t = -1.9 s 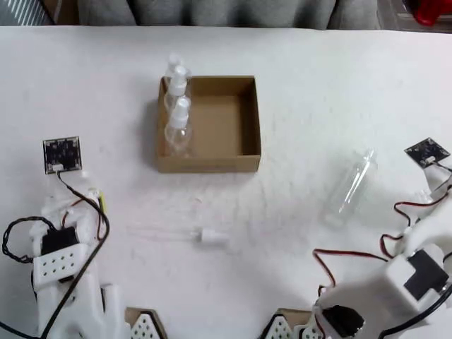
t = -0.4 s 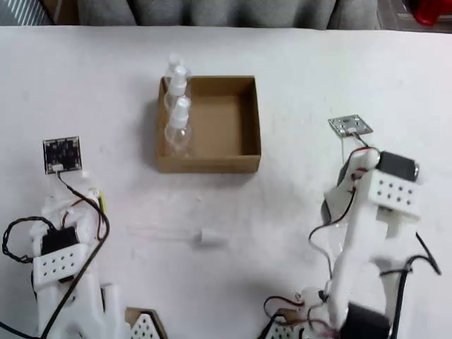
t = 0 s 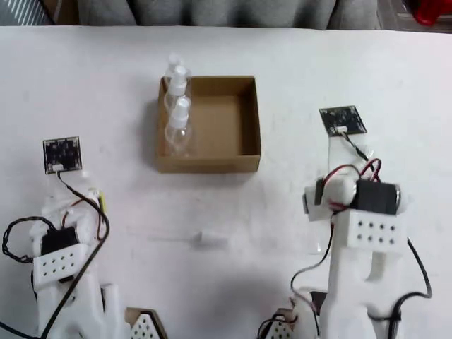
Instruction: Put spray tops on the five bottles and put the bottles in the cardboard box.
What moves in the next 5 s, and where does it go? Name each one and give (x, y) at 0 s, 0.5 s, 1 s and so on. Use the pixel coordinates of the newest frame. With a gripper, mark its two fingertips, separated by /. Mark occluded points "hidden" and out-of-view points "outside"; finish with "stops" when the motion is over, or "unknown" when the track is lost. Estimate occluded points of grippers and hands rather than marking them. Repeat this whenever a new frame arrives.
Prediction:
clear plastic bottle: (320, 220) (297, 196) (299, 162) (286, 141) (221, 157) (179, 190) (170, 200) stops
white spray top with tube: hidden hidden hidden hidden hidden hidden hidden hidden hidden (92, 30) (128, 73)
left gripper: (82, 188)/(90, 186) (82, 188)/(90, 186) (82, 188)/(90, 186) (82, 188)/(90, 186) (82, 188)/(90, 186) (81, 188)/(88, 187) (51, 168)/(61, 165) (1, 112)/(12, 107) (14, 52)/(21, 49) (81, 20)/(111, 18) (116, 59)/(148, 60)
right gripper: (306, 215)/(340, 218) (280, 203)/(317, 194) (278, 163)/(319, 152) (267, 140)/(311, 135) (201, 168)/(245, 149) (161, 201)/(195, 171) (154, 212)/(186, 181) (155, 215)/(186, 184) stops

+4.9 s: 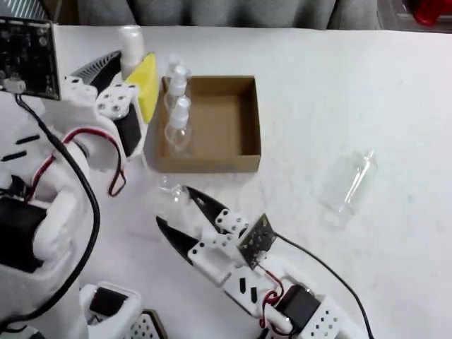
clear plastic bottle: (172, 203) (172, 203) (172, 204) (173, 204) (173, 204) (174, 206) (175, 208) (176, 210) stops
white spray top with tube: (134, 65) (103, 103) (111, 96) (117, 99) (127, 106) (140, 123) (150, 144) (160, 165) (163, 174) (165, 182) (167, 185)
left gripper: (122, 51)/(153, 52) (91, 90)/(125, 90) (92, 76)/(127, 76) (98, 82)/(131, 79) (110, 92)/(140, 89) (127, 113)/(154, 111) (138, 138)/(164, 136) (150, 162)/(174, 162) (152, 168)/(176, 171) (154, 174)/(178, 180) (156, 180)/(185, 188)
right gripper: (156, 216)/(186, 186) (156, 216)/(185, 186) (157, 218)/(186, 186) (157, 217)/(186, 186) (157, 217)/(186, 187) (157, 219)/(185, 188) (157, 222)/(184, 188) (157, 225)/(182, 189) (158, 226)/(183, 191) stops

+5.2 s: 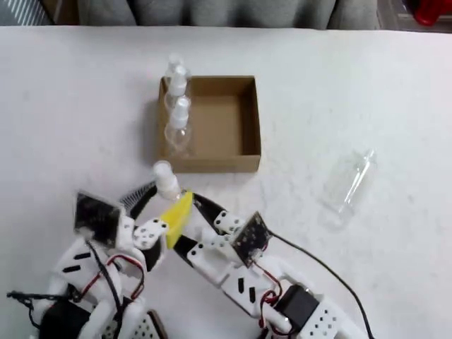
clear plastic bottle: (179, 210) (177, 209) (177, 209) (177, 209) (181, 206) (196, 181) (228, 150) (208, 120) (200, 124) (201, 151) (203, 168)
white spray top with tube: (168, 184) (168, 183) (168, 184) (168, 184) (173, 179) (197, 155) (242, 125) (215, 88) (204, 89) (203, 116) (210, 142)
left gripper: (157, 182)/(191, 191) (153, 177)/(213, 204) (131, 187)/(196, 221) (89, 211)/(117, 216) (95, 220)/(103, 221) (141, 173)/(147, 176) (154, 174)/(160, 177) (189, 183)/(194, 186) (205, 190)/(210, 194) (209, 197)/(213, 202) (211, 201)/(216, 206)
right gripper: (162, 227)/(189, 191) (158, 222)/(185, 189) (157, 220)/(185, 190) (157, 220)/(185, 190) (161, 216)/(191, 187) (179, 189)/(215, 165) (210, 153)/(256, 141) (185, 119)/(230, 103) (177, 122)/(220, 103) (180, 150)/(220, 130) (185, 171)/(225, 149)

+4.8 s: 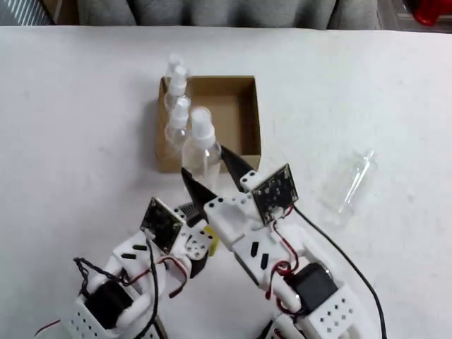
clear plastic bottle: (201, 167) (211, 165) (236, 141) (245, 117) (243, 99) (241, 85) stops
white spray top with tube: (203, 133) (224, 147) (251, 124) (256, 95) (252, 73) (248, 57) (248, 59) (248, 60) (248, 61) (246, 63) (245, 64)
left gripper: (210, 201)/(215, 206) (204, 197)/(209, 201) (167, 182)/(172, 184) (131, 186)/(138, 187) (127, 189)/(133, 190) (124, 191)/(130, 192) stops
right gripper: (182, 167)/(220, 145) (195, 170)/(236, 149) (220, 142)/(263, 128) (229, 114)/(268, 105) (227, 97)/(263, 89) (226, 84)/(259, 77) (228, 85)/(259, 78) (230, 86)/(260, 80) (231, 87)/(260, 80) (230, 89)/(259, 83) (228, 90)/(258, 84)

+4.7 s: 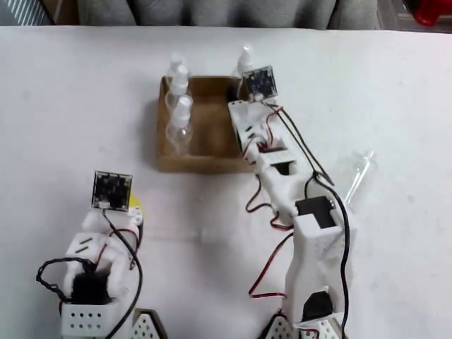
white spray top with tube: (245, 64) (245, 64) (245, 64) (244, 65) (245, 64) (248, 64) (253, 52) (249, 52) (249, 52) (251, 59) (251, 63)
right gripper: (229, 90)/(258, 84) (228, 90)/(257, 84) (227, 90)/(257, 84) (227, 91)/(260, 85) (227, 91)/(261, 85) (229, 98)/(279, 91) (230, 93)/(280, 86) (230, 95)/(279, 86) (230, 95)/(279, 86) (230, 96)/(282, 87) (230, 96)/(287, 88)

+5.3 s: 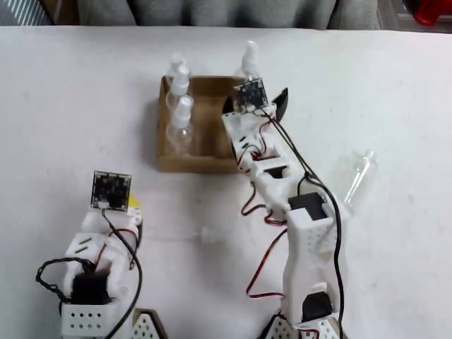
left gripper: (123, 191)/(129, 192) (123, 191)/(129, 192) (123, 191)/(129, 192) (123, 191)/(129, 192) (123, 191)/(129, 192) (123, 191)/(129, 192) (123, 191)/(129, 192) (123, 191)/(129, 192) (120, 191)/(127, 191) (114, 189)/(121, 189) (111, 187)/(118, 187)
right gripper: (230, 96)/(287, 88) (230, 96)/(292, 89) (229, 97)/(291, 93) (228, 98)/(291, 95) (229, 99)/(294, 96) (236, 107)/(305, 103) (266, 137)/(341, 139) (319, 186)/(399, 207) (355, 225)/(433, 266) (355, 226)/(420, 261) (357, 214)/(413, 244)

